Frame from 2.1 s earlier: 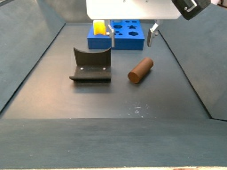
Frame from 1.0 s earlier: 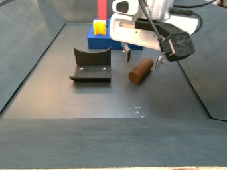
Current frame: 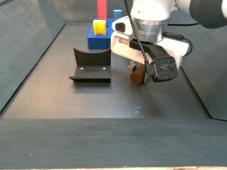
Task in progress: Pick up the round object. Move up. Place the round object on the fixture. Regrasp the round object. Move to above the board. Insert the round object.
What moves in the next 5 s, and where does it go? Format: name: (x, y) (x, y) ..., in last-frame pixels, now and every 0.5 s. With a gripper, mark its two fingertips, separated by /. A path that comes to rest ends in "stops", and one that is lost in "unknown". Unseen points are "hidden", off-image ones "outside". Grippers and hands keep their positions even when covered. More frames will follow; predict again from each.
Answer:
brown cylinder: (142, 71) (141, 71) (141, 69) (142, 62) (145, 48) (148, 31) (144, 14) (129, 4) (117, 3) (107, 6) (97, 11)
gripper: (134, 76)/(144, 80) (132, 76)/(142, 80) (133, 76)/(143, 80) (133, 67)/(144, 71) (135, 54)/(146, 58) (137, 37)/(150, 41) (133, 19)/(147, 22) (120, 13)/(133, 15) (109, 11)/(122, 12) (99, 15)/(112, 17) (88, 23)/(102, 24)

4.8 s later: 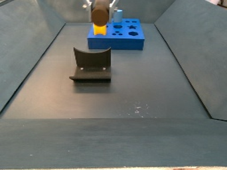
brown cylinder: (101, 11) (91, 13) (89, 12) (90, 22) (90, 40) (91, 58) stops
gripper: (91, 21)/(106, 22) (82, 23)/(97, 23) (83, 22)/(98, 22) (84, 30)/(98, 30) (85, 53)/(98, 53) (86, 67)/(97, 67) (76, 63)/(102, 63) (73, 48)/(101, 48) (71, 30)/(101, 29) (74, 5)/(103, 3) (74, 5)/(103, 3)

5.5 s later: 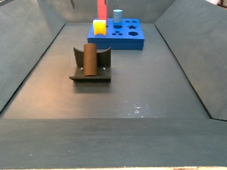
gripper: (75, 7)/(104, 3) (75, 8)/(104, 4) (74, 8)/(104, 4) (74, 8)/(105, 5) (74, 6)/(105, 5) (74, 5)/(106, 4) (74, 4)/(106, 3) (74, 8)/(106, 6) (78, 32)/(107, 30) (80, 49)/(107, 47) (81, 58)/(106, 56)

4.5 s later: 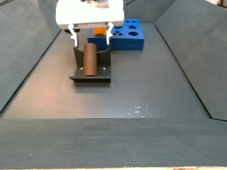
brown cylinder: (90, 60) (90, 60) (93, 51) (96, 31) (98, 11) (101, 1) hidden hidden hidden hidden hidden
gripper: (80, 49)/(107, 47) (81, 58)/(106, 56) (89, 48)/(100, 47) (90, 29)/(103, 27) (91, 7)/(105, 5) outside outside outside stops

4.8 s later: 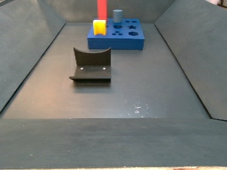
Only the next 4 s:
brown cylinder: hidden hidden hidden (123, 2) (122, 10) (121, 15) (120, 18) (118, 23) (117, 25)
gripper: outside outside outside outside (117, 7)/(126, 7) (116, 10)/(125, 11) (113, 11)/(121, 11) (113, 19)/(121, 19) (113, 23)/(121, 24)

